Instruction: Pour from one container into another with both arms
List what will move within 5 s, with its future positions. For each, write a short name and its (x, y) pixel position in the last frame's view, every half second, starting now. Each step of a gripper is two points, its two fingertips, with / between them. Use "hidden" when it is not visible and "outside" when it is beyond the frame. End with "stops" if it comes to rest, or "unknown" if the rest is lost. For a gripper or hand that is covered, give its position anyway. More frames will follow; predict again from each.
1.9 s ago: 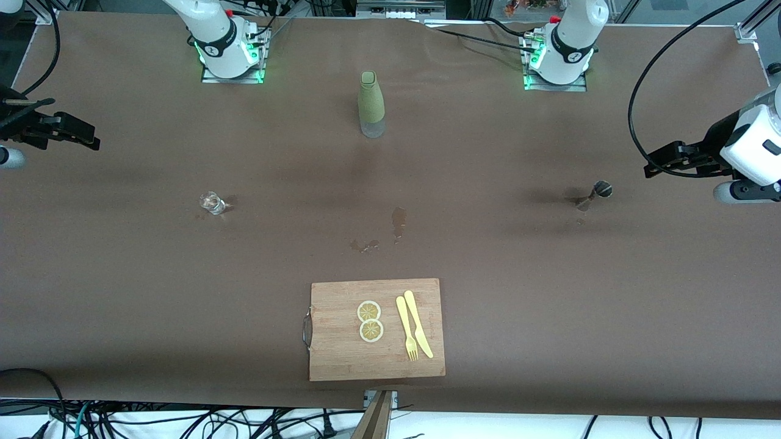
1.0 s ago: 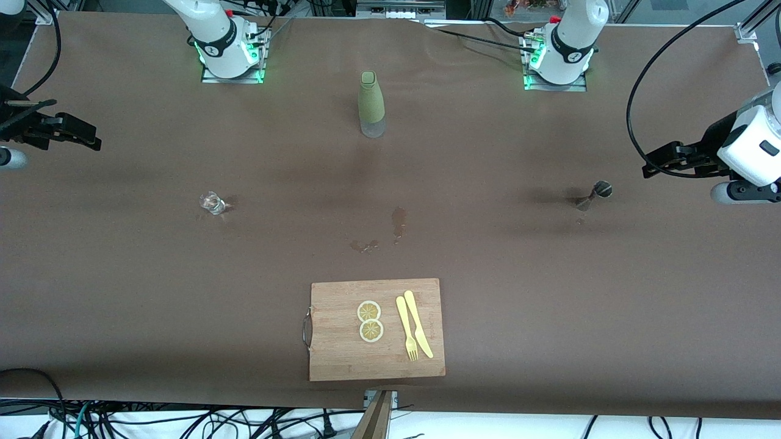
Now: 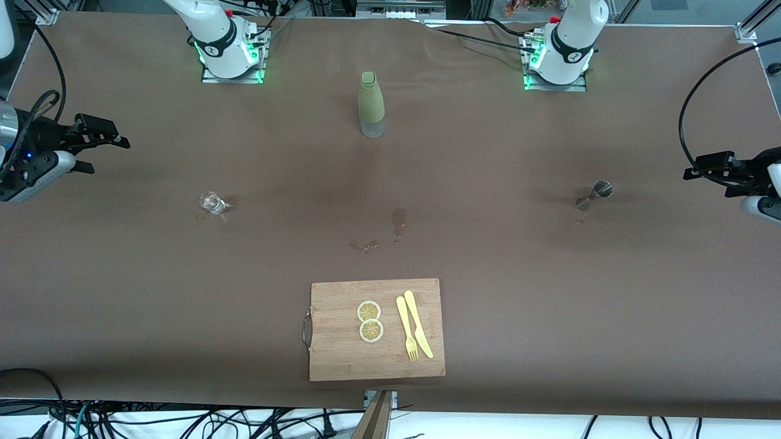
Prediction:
small clear glass: (214, 204) (214, 204) (214, 204) (214, 204) (214, 204) (214, 204) (214, 201) (215, 198) (221, 202) (240, 211) (278, 219)
robot's left gripper: (686, 175)/(724, 191) (685, 176)/(700, 207) (671, 171)/(676, 206) (636, 174)/(642, 206) (606, 176)/(611, 206) (599, 180)/(603, 210) (593, 187)/(596, 217) (590, 189)/(592, 218) (588, 191)/(589, 212) (588, 197)/(588, 203) (578, 202)/(577, 209)
robot's right gripper: (93, 168)/(126, 145) (109, 178)/(123, 145) (140, 202)/(148, 169) (184, 216)/(191, 186) (211, 213)/(215, 184) (221, 218)/(227, 189) (228, 214)/(233, 189) (234, 202)/(235, 194) (237, 198)/(237, 192) (265, 206)/(263, 200) (301, 217)/(299, 210)

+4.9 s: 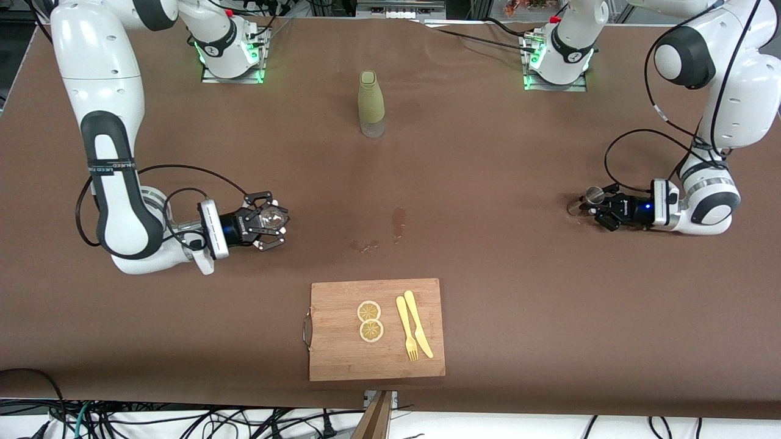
small clear glass: (273, 220) (311, 219) (348, 218) (384, 217) (387, 215) (385, 215) (387, 216) stops
metal jigger: (587, 201) (530, 214) (474, 227) (420, 238) (410, 233) (406, 231) (404, 230) stops
robot's left gripper: (580, 200)/(580, 207) (534, 227)/(534, 234) (463, 245)/(463, 252) (416, 239)/(416, 247) (404, 233)/(403, 241) (402, 231)/(401, 239) (399, 230)/(399, 237) stops
robot's right gripper: (296, 216)/(294, 208) (330, 223)/(328, 216) (381, 224)/(380, 216) (403, 216)/(402, 209) (405, 214)/(405, 207) (403, 215)/(402, 207) (406, 216)/(406, 209) stops

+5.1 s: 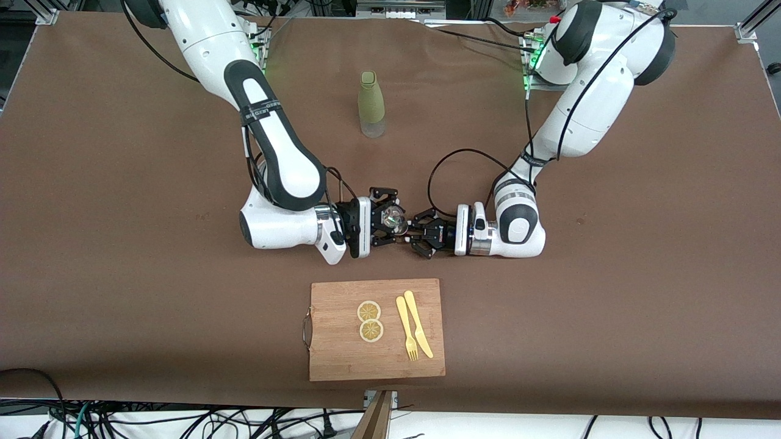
small clear glass: (392, 218) (379, 222) (336, 225) (283, 225) (248, 220) (234, 213) (231, 206) stops
metal jigger: (399, 228) (408, 231) (442, 245) (494, 255) (552, 240) (583, 221) (593, 207) stops
robot's left gripper: (395, 228)/(395, 235) (401, 232)/(401, 239) (431, 247)/(431, 255) (490, 255)/(491, 263) (550, 242)/(551, 249) (585, 215)/(585, 222) (586, 207)/(586, 214) (581, 206)/(581, 212) (583, 205)/(582, 221) (611, 212)/(611, 243) (643, 209)/(644, 238)
robot's right gripper: (409, 217)/(409, 210) (405, 222)/(405, 215) (373, 223)/(371, 216) (303, 221)/(301, 214) (263, 216)/(260, 209) (254, 209)/(251, 203) (250, 203)/(247, 195) (250, 204)/(241, 188) (231, 211)/(217, 185) (198, 216)/(185, 186) (176, 219)/(165, 185)

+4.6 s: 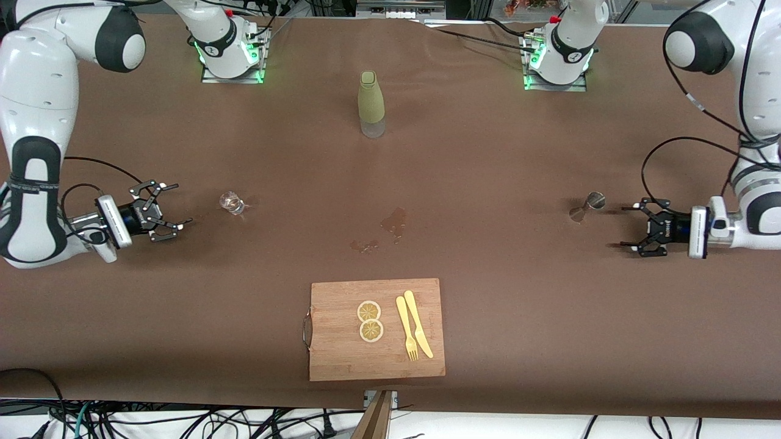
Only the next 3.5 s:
robot's left gripper: (622, 211)/(621, 243) (645, 207)/(650, 235) (641, 198)/(662, 217) (648, 178)/(678, 200) (656, 176)/(696, 190) (656, 165)/(705, 170) (652, 164)/(701, 166) (651, 164)/(699, 166)
robot's right gripper: (191, 218)/(179, 186) (171, 218)/(161, 184) (135, 209)/(137, 175) (98, 185)/(119, 157) (93, 158)/(134, 148) (67, 139)/(112, 139) (53, 149)/(99, 150) (50, 147)/(96, 149)

